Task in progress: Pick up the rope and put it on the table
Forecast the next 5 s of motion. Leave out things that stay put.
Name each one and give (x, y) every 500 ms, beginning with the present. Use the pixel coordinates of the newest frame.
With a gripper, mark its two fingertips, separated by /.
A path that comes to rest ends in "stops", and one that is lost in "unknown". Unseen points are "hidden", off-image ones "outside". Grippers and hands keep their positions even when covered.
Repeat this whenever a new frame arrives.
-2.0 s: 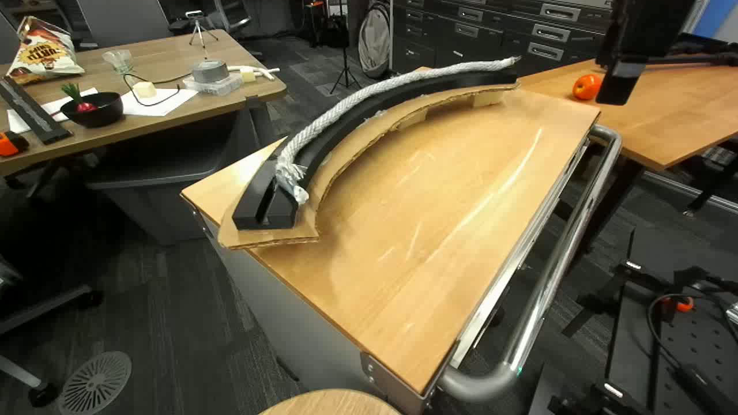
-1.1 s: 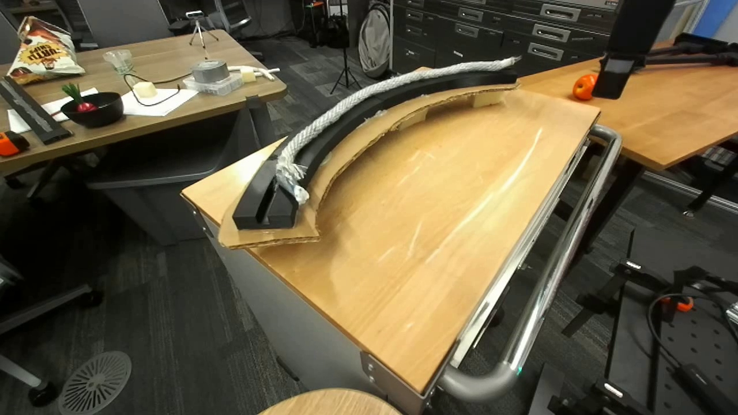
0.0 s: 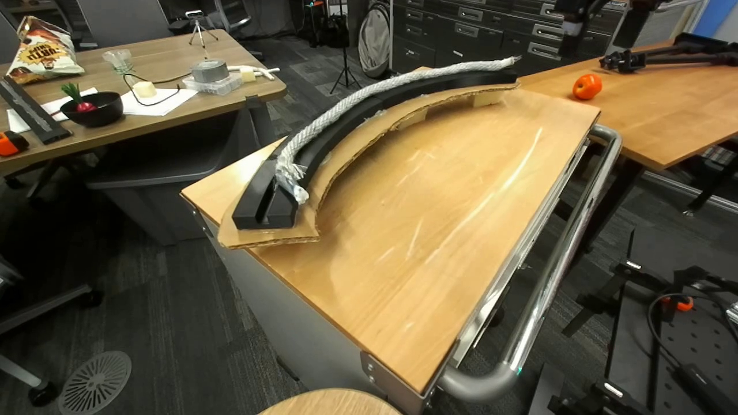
white braided rope: (364, 95) (364, 95) (364, 95) (364, 95) (364, 95) (364, 95) (364, 95) (364, 95) (364, 95) (381, 87) (399, 131)
gripper: (619, 48)/(568, 60) (623, 45)/(565, 51) (533, 65)/(475, 60) (415, 56)/(348, 55) (400, 62)/(334, 61) (332, 75)/(256, 76) (316, 129)/(246, 140) (310, 145)/(253, 157) (295, 158)/(277, 162) (301, 129)/(293, 129) (351, 147)/(343, 148)

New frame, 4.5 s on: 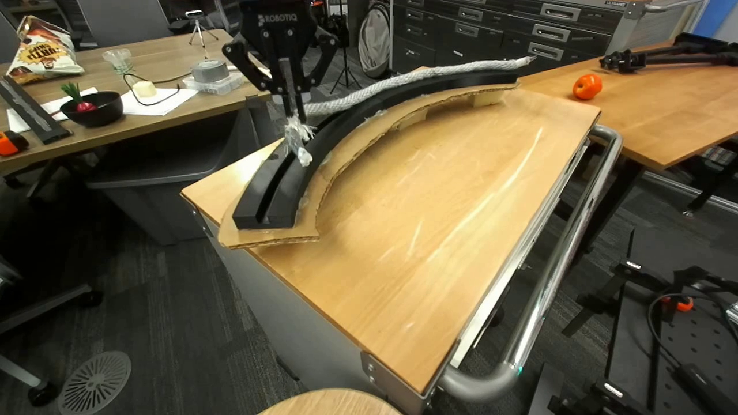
white braided rope: (382, 86) (400, 134) (418, 181) (423, 194) stops
gripper: (302, 125)/(295, 125) (355, 155)/(346, 156) (395, 247)/(382, 246) (456, 169)/(401, 159) (483, 144)/(409, 130) (499, 80)/(438, 62) (509, 81)/(451, 62) (516, 59)/(466, 42) (497, 31)/(462, 14) (489, 69)/(455, 57) (486, 82)/(468, 76)

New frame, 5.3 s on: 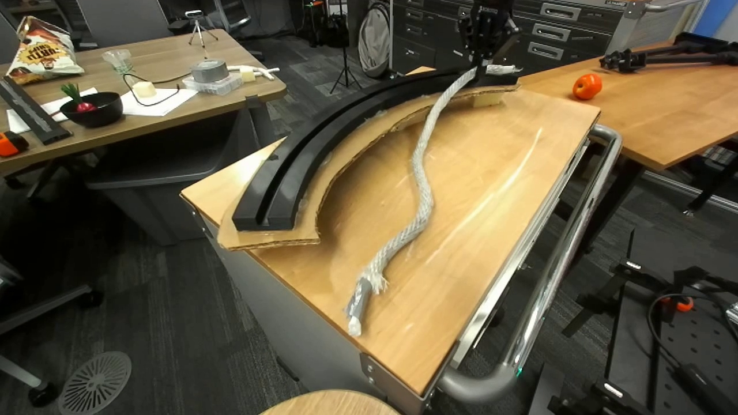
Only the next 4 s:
white braided rope: (423, 194) (428, 179) (424, 181) (423, 193) (423, 199) stops
gripper: (480, 80)/(475, 78) (507, 69)/(503, 68) (548, 91)/(543, 90) (524, 124)/(520, 122) (519, 137)/(512, 133) (562, 78)/(538, 62) outside (577, 8)/outside outside

